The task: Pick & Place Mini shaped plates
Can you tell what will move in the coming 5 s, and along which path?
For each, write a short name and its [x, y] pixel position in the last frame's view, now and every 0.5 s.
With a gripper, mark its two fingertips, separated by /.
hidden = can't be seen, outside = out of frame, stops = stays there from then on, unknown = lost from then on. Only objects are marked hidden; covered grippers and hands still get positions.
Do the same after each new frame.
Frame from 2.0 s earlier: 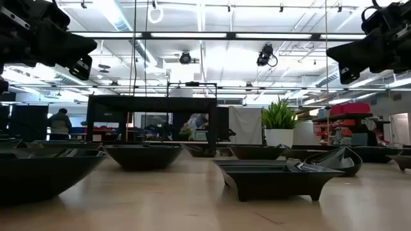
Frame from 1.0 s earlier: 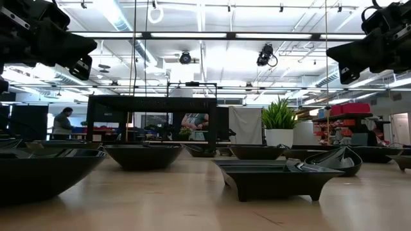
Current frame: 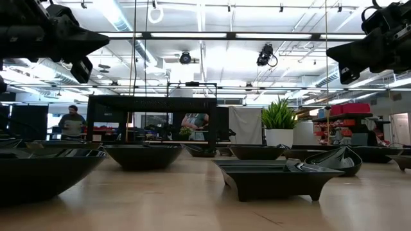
small black shallow plate: hidden hidden hidden hidden hidden hidden [148, 105] [146, 67] [136, 80] hidden hidden
robot's left gripper: [108, 41]/[108, 40] [130, 83]/[130, 82] [134, 135]/[142, 132] [131, 148]/[137, 146] [128, 150]/[132, 150] [132, 149]/[132, 149] [159, 99]/[160, 99] [144, 67]/[144, 67] [128, 88]/[129, 88] [126, 97]/[127, 97] [119, 97]/[121, 97]

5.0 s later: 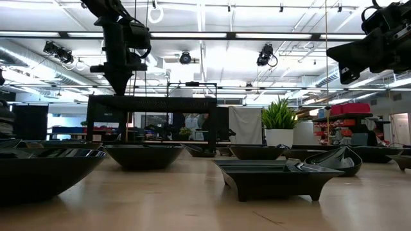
black oval mini dish: [258, 153] [258, 153] [258, 153] [258, 153] [258, 153] [258, 153] [258, 153] [258, 153] [256, 152] [241, 130] [202, 59]
robot's left gripper: [119, 97]/[121, 97] [117, 89]/[122, 89] [139, 64]/[142, 61] [167, 39]/[167, 32] [189, 50]/[191, 46] [187, 54]/[190, 51] [175, 71]/[178, 69] [150, 93]/[150, 92] [150, 92]/[151, 91] [151, 91]/[152, 91] [130, 80]/[130, 78]
robot's right gripper: [329, 53]/[328, 54] [329, 53]/[328, 54] [329, 53]/[328, 54] [329, 53]/[327, 54] [325, 23]/[324, 24] [315, 25]/[314, 27] [277, 78]/[272, 82] [298, 147]/[279, 139] [286, 152]/[277, 147] [273, 143]/[272, 142] [205, 50]/[205, 50]

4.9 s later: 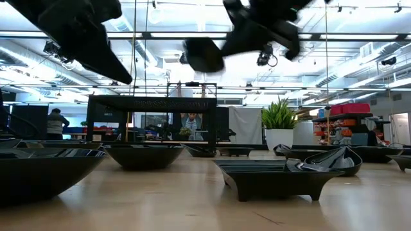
black oval mini dish: [204, 55] [197, 76] [194, 89] [195, 92] [193, 95] stops
robot's left gripper: [130, 82]/[129, 80] [133, 79]/[133, 78] [134, 77]/[135, 76] [134, 77]/[135, 76] [134, 77]/[135, 76] [134, 77]/[135, 76] [122, 67]/[120, 63] [133, 15]/[131, 7] [149, 112]/[147, 114] [157, 155]/[153, 159] [156, 156]/[156, 156]
robot's right gripper: [216, 56]/[216, 56] [196, 74]/[196, 74] [198, 88]/[198, 88] [200, 90]/[200, 90] [202, 92]/[201, 89] [206, 92]/[205, 89] [211, 73]/[210, 71] [250, 85]/[246, 87] [257, 94]/[254, 98] [248, 82]/[246, 86] [246, 78]/[244, 83]

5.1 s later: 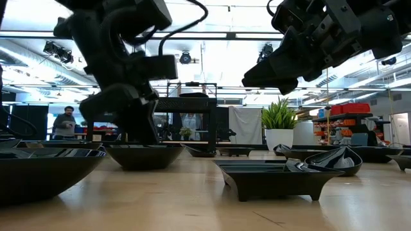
black square mini dish: hidden hidden [153, 80] [156, 89] hidden hidden hidden hidden hidden hidden hidden
robot's left gripper: [157, 152]/[157, 152] [159, 69]/[159, 69] [154, 71]/[154, 71] [160, 90]/[160, 90] [158, 92]/[157, 93] [156, 93]/[156, 93] [155, 93]/[154, 95] [162, 62]/[163, 62] [171, 59]/[170, 58] [167, 69]/[167, 69] [172, 81]/[172, 80]
robot's right gripper: [246, 78]/[244, 83] [245, 76]/[243, 81] [243, 73]/[241, 78] [242, 71]/[240, 76] [241, 70]/[239, 75] [241, 70]/[239, 75] [241, 70]/[239, 75] [235, 49]/[233, 56] [263, 51]/[262, 56] [302, 113]/[305, 113] [289, 138]/[300, 141]

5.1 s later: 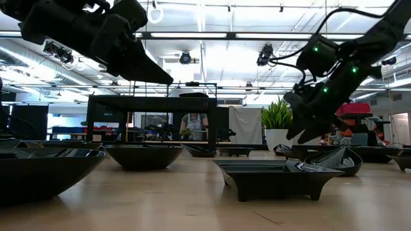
black teardrop mini dish: [283, 150] [284, 150] [266, 116] [244, 73] [232, 56] [229, 56] [211, 51] [183, 42] [154, 33] [141, 59] [127, 85]
robot's left gripper: [173, 81]/[173, 81] [173, 80]/[173, 80] [177, 68]/[177, 67] [203, 38]/[205, 33] [217, 53]/[228, 51] [222, 57]/[224, 57] [221, 57]/[222, 57] [203, 38]/[203, 38] [149, 36]/[149, 36] [119, 79]/[119, 79] [117, 96]/[117, 96]
robot's right gripper: [286, 139]/[297, 143] [286, 151]/[293, 153] [276, 132]/[277, 133] [245, 57]/[245, 57] [233, 52]/[234, 52] [235, 52]/[235, 52] [230, 46]/[236, 46] [245, 11]/[253, 8] [245, 29]/[250, 30] [237, 39]/[243, 41] [236, 39]/[241, 42]

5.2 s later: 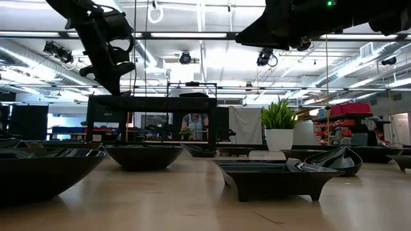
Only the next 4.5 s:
robot's left gripper: [118, 97]/[118, 97] [119, 96]/[119, 96] [119, 84]/[124, 84] [129, 88]/[131, 87] [126, 77]/[125, 76] [85, 112]/[81, 113] [80, 137]/[72, 142] [80, 148]/[76, 150] [81, 147]/[80, 148] [96, 125]/[96, 125]
robot's right gripper: [236, 39]/[241, 42] [235, 38]/[240, 41] [235, 39]/[240, 41] [236, 47]/[241, 50] [236, 49]/[241, 52] [229, 53]/[234, 57] [224, 53]/[229, 57] stops

